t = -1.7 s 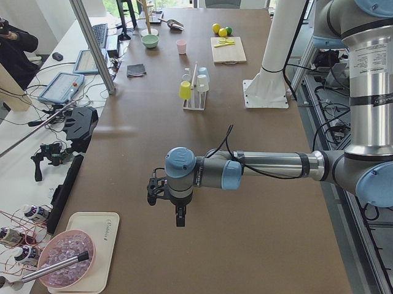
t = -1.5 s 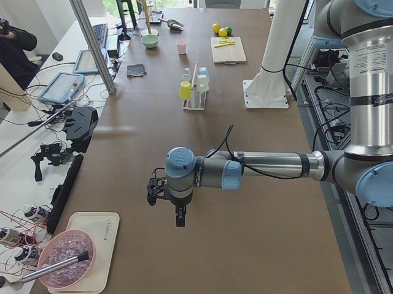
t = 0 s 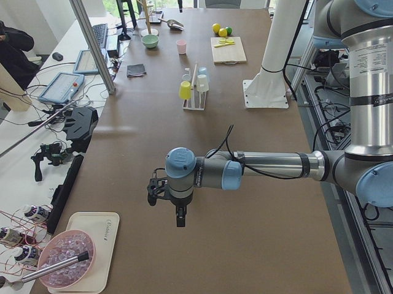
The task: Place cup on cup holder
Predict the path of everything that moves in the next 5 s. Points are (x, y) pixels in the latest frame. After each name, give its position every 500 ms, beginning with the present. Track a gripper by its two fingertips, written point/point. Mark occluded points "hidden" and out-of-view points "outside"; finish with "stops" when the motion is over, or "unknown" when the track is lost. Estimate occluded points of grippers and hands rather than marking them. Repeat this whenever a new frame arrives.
robot's left gripper: (181, 223)/(182, 200) (181, 222)/(182, 199) (185, 218)/(185, 196) (181, 210)/(182, 188) (173, 195)/(176, 176) (167, 183)/(172, 166) (151, 171)/(158, 156) (156, 165)/(162, 151) (166, 167)/(172, 153) (172, 170)/(178, 157) (171, 170)/(177, 156)
robot's right gripper: (181, 13)/(180, 7) (180, 21)/(178, 15) (180, 26)/(174, 19) (180, 32)/(171, 27) (182, 41)/(171, 38) (184, 47)/(172, 46) (187, 48)/(176, 48) (189, 49)/(177, 50) stops

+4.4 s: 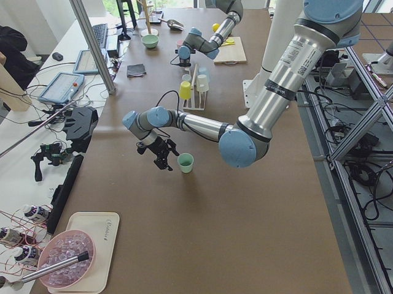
green cup: (185, 162) (185, 162) (185, 162) (185, 162) (185, 162) (185, 162) (185, 162) (185, 162) (186, 159) (187, 155) (187, 153)
robot's left gripper: (172, 170)/(178, 156) (171, 170)/(177, 156) (173, 170)/(180, 157) (176, 172)/(183, 158) (179, 171)/(185, 158) (181, 172)/(188, 159) (182, 172)/(189, 159) (183, 172)/(189, 159) (184, 170)/(189, 161) (186, 164)/(191, 154) (181, 158)/(187, 148)

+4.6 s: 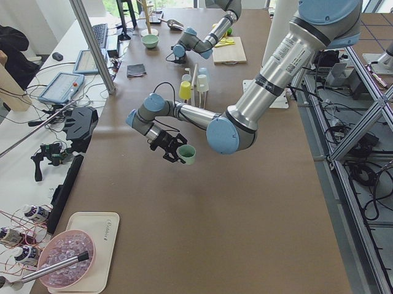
green cup: (187, 154) (187, 153) (188, 151) (189, 150) (183, 143) (181, 120) (178, 93) (180, 79) (183, 74) (189, 69) (202, 67)
pink cup: hidden hidden hidden hidden hidden hidden (176, 32) (176, 35) (175, 39) (173, 44) (172, 48)
robot's left gripper: (185, 163)/(191, 152) (181, 157)/(187, 147) (183, 154)/(192, 145) (182, 157)/(191, 148) (174, 151)/(184, 143) (168, 117)/(177, 109) (171, 93)/(180, 84) (172, 80)/(183, 72) (180, 78)/(190, 71) (183, 73)/(192, 66) (200, 72)/(208, 65)
robot's right gripper: (187, 48)/(176, 48) (187, 48)/(176, 48) (187, 48)/(176, 48) (185, 46)/(176, 46) (183, 40)/(175, 39) (184, 34)/(176, 31) (183, 35)/(175, 32) (182, 40)/(173, 38) (180, 43)/(171, 41) (177, 49)/(169, 47) (176, 53)/(167, 51)

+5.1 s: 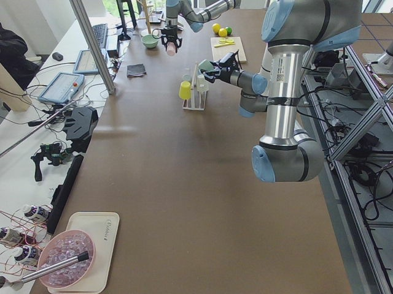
green cup: (206, 67) (204, 70) (202, 72) (201, 73) stops
pink cup: (171, 49) (169, 44) (168, 41) (169, 42) (170, 43) (174, 46) (179, 49) (182, 53) (184, 59) (186, 65) (187, 66)
robot's left gripper: (201, 71)/(208, 64) (198, 76)/(205, 68) (196, 75)/(203, 68) (196, 75)/(202, 68) (195, 78)/(201, 71) stops
robot's right gripper: (176, 54)/(167, 52) (174, 52)/(165, 50) (173, 45)/(163, 43) (173, 46)/(164, 43) (174, 49)/(164, 46) (174, 48)/(164, 45) (184, 51)/(173, 49) (185, 58)/(175, 57) (188, 67)/(178, 66) stops

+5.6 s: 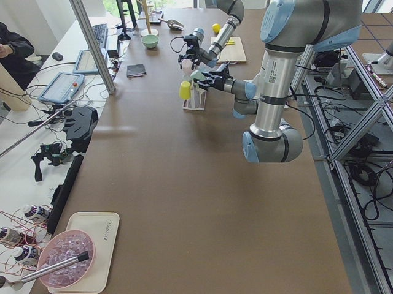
green cup: (198, 77) (199, 79) (200, 85) (201, 92) stops
robot's left gripper: (194, 80)/(199, 74) (194, 81)/(199, 75) (194, 83)/(201, 75) (192, 80)/(200, 72) (179, 66)/(189, 59) (159, 73)/(171, 67) (135, 104)/(146, 96) (137, 146)/(144, 137) (145, 182)/(149, 169) (160, 219)/(160, 201) (171, 226)/(169, 204)
robot's right gripper: (191, 70)/(181, 69) (195, 69)/(182, 69) (194, 68)/(181, 68) (187, 60)/(174, 61) (174, 55)/(162, 55) (164, 53)/(156, 53) (159, 44)/(158, 40) (171, 29)/(175, 24) (193, 17)/(194, 11) (197, 8)/(197, 2) (191, 6)/(192, 0)

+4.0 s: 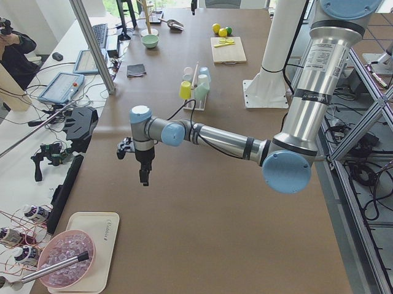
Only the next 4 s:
robot's left gripper: (146, 185)/(149, 171) (161, 221)/(161, 202) (171, 225)/(170, 204) (175, 213)/(173, 192) (177, 206)/(176, 186) (183, 209)/(181, 189) (183, 210)/(182, 189) (184, 204)/(183, 183) (185, 203)/(184, 183)
robot's right gripper: (193, 16)/(195, 10) (197, 7)/(197, 1) (190, 6)/(192, 0) stops

